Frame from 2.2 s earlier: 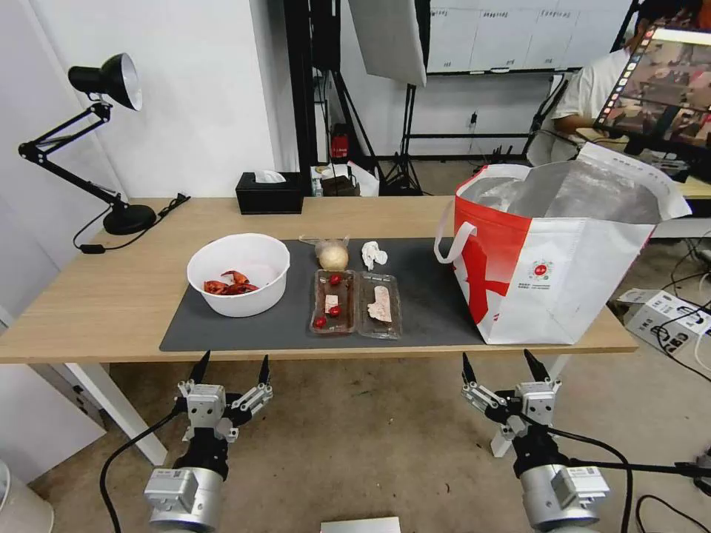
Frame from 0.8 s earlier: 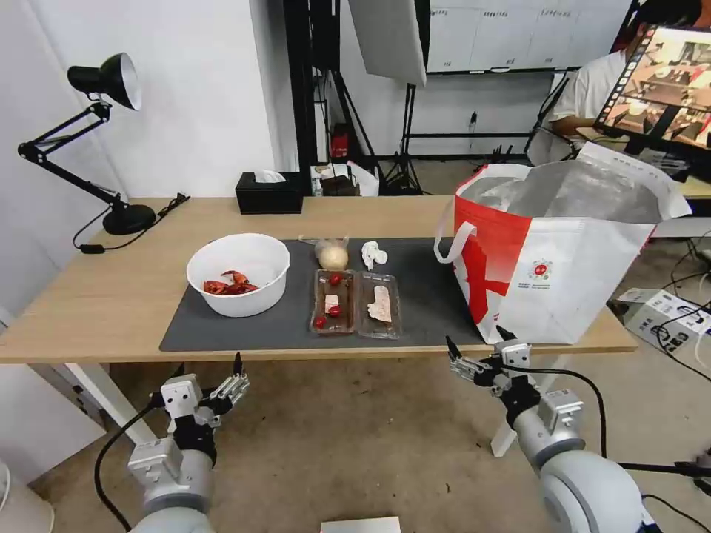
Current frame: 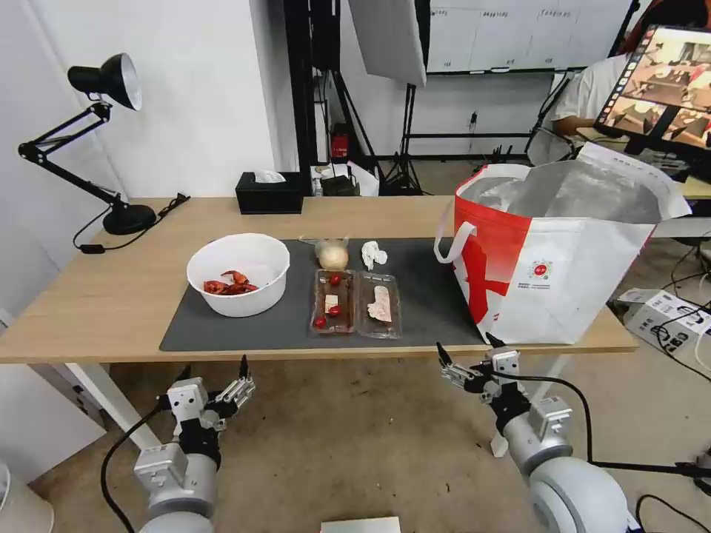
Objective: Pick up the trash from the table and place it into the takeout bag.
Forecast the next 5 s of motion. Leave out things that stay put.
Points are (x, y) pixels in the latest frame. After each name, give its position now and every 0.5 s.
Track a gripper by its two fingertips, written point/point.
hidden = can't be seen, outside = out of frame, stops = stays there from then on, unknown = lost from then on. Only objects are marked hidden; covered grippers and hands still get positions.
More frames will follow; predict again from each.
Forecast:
clear plastic clamshell food box: (355, 304) (355, 304) (355, 304) (355, 304) (355, 304) (355, 304) (355, 304) (356, 300) (353, 293) (346, 292) (341, 295)
robot's left gripper: (188, 369)/(245, 358) (200, 364)/(256, 357) (187, 366)/(245, 359) (180, 376)/(238, 369) (182, 380)/(240, 373) (180, 378)/(238, 371) (179, 375)/(237, 368) (180, 375)/(238, 367) (179, 375)/(236, 368) stops
robot's right gripper: (489, 336)/(439, 345) (457, 339)/(416, 331) (406, 336)/(390, 299) (379, 342)/(366, 301) (370, 345)/(358, 304) (372, 341)/(360, 300) (372, 341)/(360, 300) (374, 331)/(362, 291) (389, 300)/(367, 267) (354, 296)/(334, 262) (336, 304)/(312, 271)

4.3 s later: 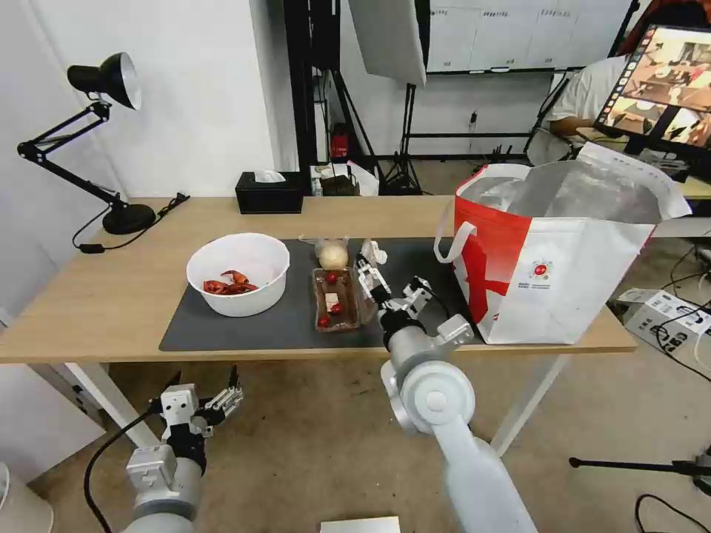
clear plastic clamshell food box: (348, 291) (343, 294) (338, 296) stops
robot's left gripper: (178, 375)/(236, 368) (174, 374)/(232, 366) (171, 370)/(229, 362) (174, 368)/(232, 360) (173, 367)/(231, 359) (179, 362)/(234, 354) (214, 333)/(256, 317) (274, 327)/(292, 298) (284, 324)/(301, 294) (295, 318)/(312, 289) (303, 321)/(323, 293)
robot's right gripper: (380, 289)/(359, 257) (335, 306)/(311, 274) (343, 256)/(312, 241) (321, 245)/(310, 251) (323, 268)/(323, 268) (325, 272)/(325, 272) (321, 259)/(321, 260) stops

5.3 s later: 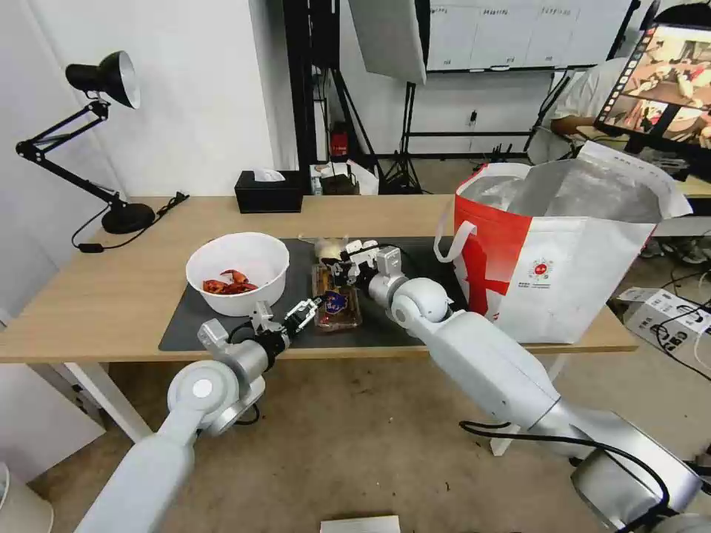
clear plastic clamshell food box: (336, 299) (336, 299) (336, 299) (336, 300) (337, 299) (338, 298) (331, 284) (313, 214) (354, 133) (432, 113) (508, 125)
robot's left gripper: (305, 323)/(327, 296) (315, 319)/(337, 292) (317, 318)/(339, 291) (317, 313)/(335, 291) (324, 306)/(330, 298) (327, 305)/(327, 305) (320, 290)/(321, 289) (288, 250)/(288, 250) (338, 137)/(338, 137) (413, 100)/(413, 100) (498, 113)/(498, 113)
robot's right gripper: (324, 261)/(324, 261) (327, 261)/(327, 261) (328, 266)/(328, 266) (329, 272)/(329, 272) (329, 271)/(329, 271) (329, 268)/(329, 268) (347, 231)/(345, 231) (407, 249)/(383, 255) (446, 302)/(398, 315) (471, 348)/(418, 362) (475, 353)/(421, 366)

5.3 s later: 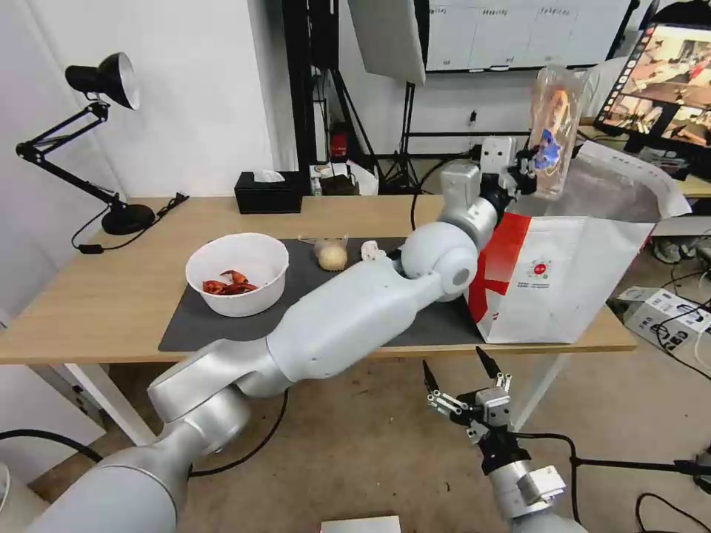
robot's left gripper: (537, 149)/(538, 149) (523, 171)/(523, 171) (519, 169)/(552, 167) (410, 177)/(463, 175) (332, 251)/(377, 255) (267, 282)/(314, 287) (224, 338)/(275, 342) (213, 362)/(264, 364) (218, 368)/(269, 371) (226, 363)/(277, 366) (225, 362)/(277, 365)
robot's right gripper: (478, 351)/(425, 364) (477, 352)/(424, 365) (482, 354)/(428, 366) (488, 350)/(433, 361) (486, 354)/(432, 365) (488, 358)/(435, 367) (479, 358)/(429, 366) (468, 363)/(419, 373) (463, 358)/(414, 369) (433, 305)/(385, 327) (426, 271)/(380, 293)

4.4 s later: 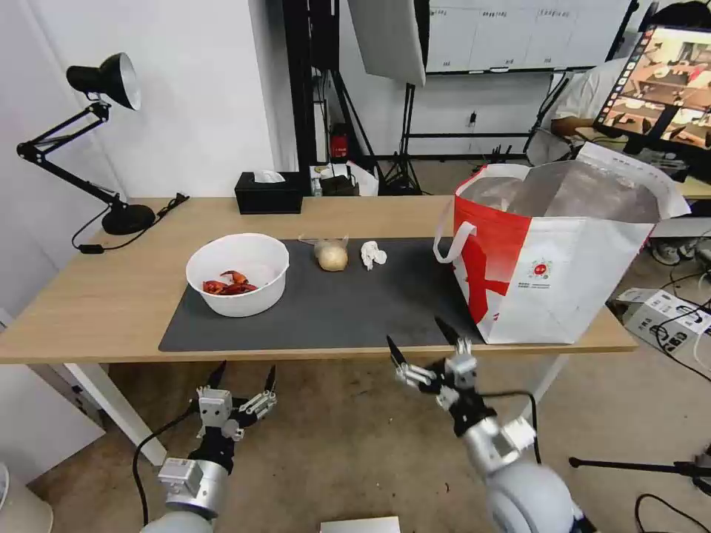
robot's right gripper: (435, 314)/(387, 334) (425, 274)/(380, 298) (432, 273)/(386, 282) (436, 270)/(392, 271) (418, 245)/(376, 247) (404, 242)/(364, 244) (398, 231)/(360, 234) (394, 237)/(357, 241) (390, 243)/(355, 248) (391, 245)/(356, 250) (393, 250)/(358, 256)

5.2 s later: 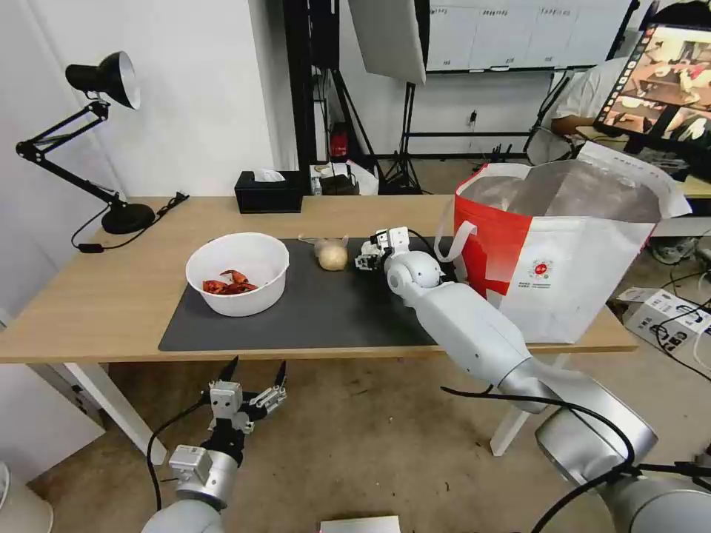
crumpled white tissue: (373, 254) (372, 253) (371, 249) (371, 231) (390, 191) (416, 148) hidden hidden hidden hidden hidden
robot's left gripper: (236, 360)/(285, 364) (236, 360)/(286, 364) (243, 356)/(293, 360) (234, 338)/(284, 341) (226, 347)/(277, 350) (224, 349)/(277, 351) (233, 350)/(284, 353) (228, 346)/(280, 349) (226, 344)/(278, 347) (223, 343)/(274, 345) (220, 350)/(272, 353)
robot's right gripper: (391, 251)/(359, 257) (377, 253)/(364, 256) (369, 255)/(369, 255) (370, 241)/(370, 241) (375, 204)/(375, 205) (453, 132)/(452, 132) (540, 139)/(537, 139) (546, 150)/(508, 148) (541, 157)/(480, 153) (452, 186)/(401, 197) (454, 255)/(409, 276)

